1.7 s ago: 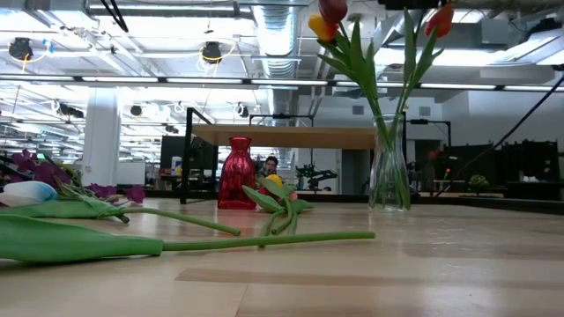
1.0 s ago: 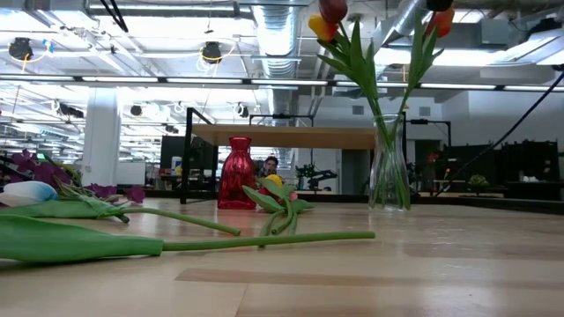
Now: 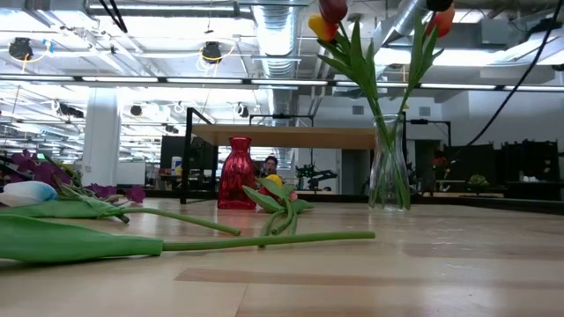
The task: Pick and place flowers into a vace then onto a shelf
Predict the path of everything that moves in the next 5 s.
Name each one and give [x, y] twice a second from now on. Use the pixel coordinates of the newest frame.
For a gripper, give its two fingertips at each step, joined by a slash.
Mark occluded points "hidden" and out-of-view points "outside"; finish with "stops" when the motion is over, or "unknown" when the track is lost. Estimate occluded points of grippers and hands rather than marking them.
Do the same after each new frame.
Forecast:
robot's right gripper: outside outside [309, 123]/[345, 159] [259, 178]/[301, 200] [254, 185]/[295, 200] [253, 124]/[293, 142] [279, 165]/[320, 180] [283, 173]/[323, 186] [263, 74]/[302, 122] [205, 159]/[249, 166] [228, 130]/[268, 140]

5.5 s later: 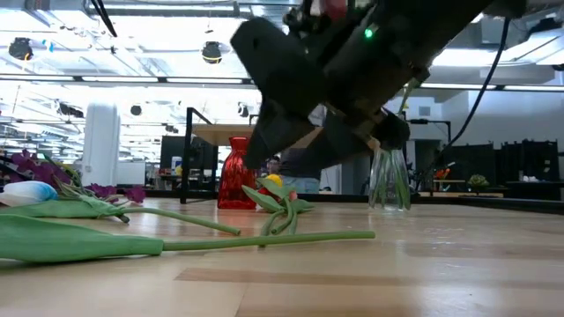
yellow tulip: [280, 206] [282, 206] [284, 205] [285, 205] [284, 205] [282, 205] [287, 205] [294, 205] [299, 205] stops
red tulip: [275, 208] [277, 208] [279, 208] [280, 208] [279, 208] [279, 208] [282, 208] [287, 207] [291, 207] stops
robot's right gripper: [246, 166]/[289, 176] [263, 217]/[307, 222] [269, 225]/[312, 226] [283, 229]/[305, 228] [283, 230]/[301, 228] [257, 218]/[295, 213] [262, 210]/[290, 206] [292, 233]/[313, 226] [320, 228]/[342, 221] [271, 167]/[298, 161] [267, 172]/[294, 169]

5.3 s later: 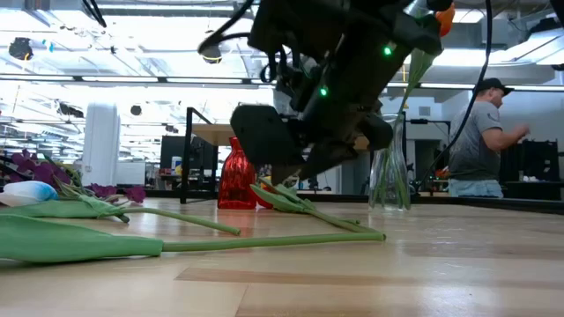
robot's right gripper: [273, 184]/[299, 180] [283, 193]/[309, 188] [289, 201]/[310, 197] [274, 195]/[296, 191] [204, 188]/[227, 188] [172, 173]/[197, 177] [153, 212]/[180, 211] [147, 251]/[166, 248] [182, 142]/[183, 143] outside outside

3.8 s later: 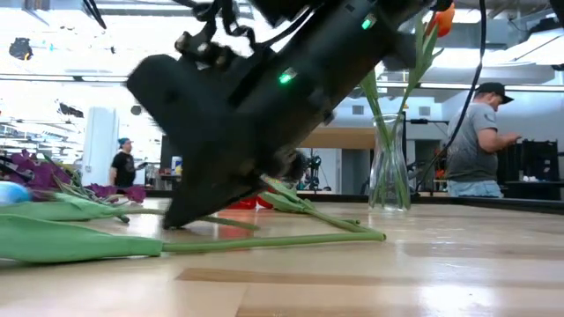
white and blue tulip: [92, 209] hidden hidden hidden hidden hidden [2, 49] [5, 39] [5, 35] stops
robot's right gripper: [168, 226]/[170, 226] outside outside outside outside outside outside outside outside stops

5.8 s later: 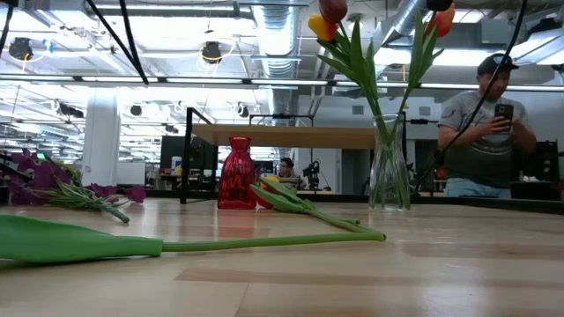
white and blue tulip: [5, 28] [2, 16] [214, 26] [203, 31] [202, 42] [212, 58] [221, 86] [219, 92] [216, 94] stops
robot's left gripper: outside outside outside [224, 53]/[224, 53] [225, 67]/[225, 67] [238, 89]/[238, 89] [238, 95]/[236, 89] [222, 116]/[218, 105] [209, 112]/[202, 104] [182, 108]/[171, 98] [164, 44]/[153, 22]

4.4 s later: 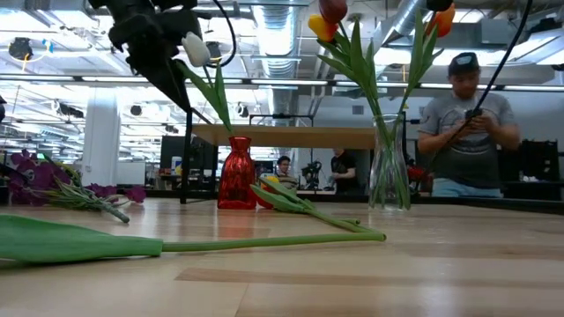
tulip with broad green leaf: [116, 242] [116, 242] [116, 242] [116, 242] [116, 242] [115, 243] [105, 251] hidden hidden hidden hidden
robot's left gripper: [187, 110]/[176, 101] [169, 57]/[161, 40] [141, 22]/outside [113, 14]/outside outside outside outside [99, 5]/outside outside outside outside
robot's right gripper: outside outside outside/[208, 33] [102, 164]/[152, 166] [116, 267]/[157, 245] outside/[132, 315] [72, 291]/[74, 291] outside outside outside outside

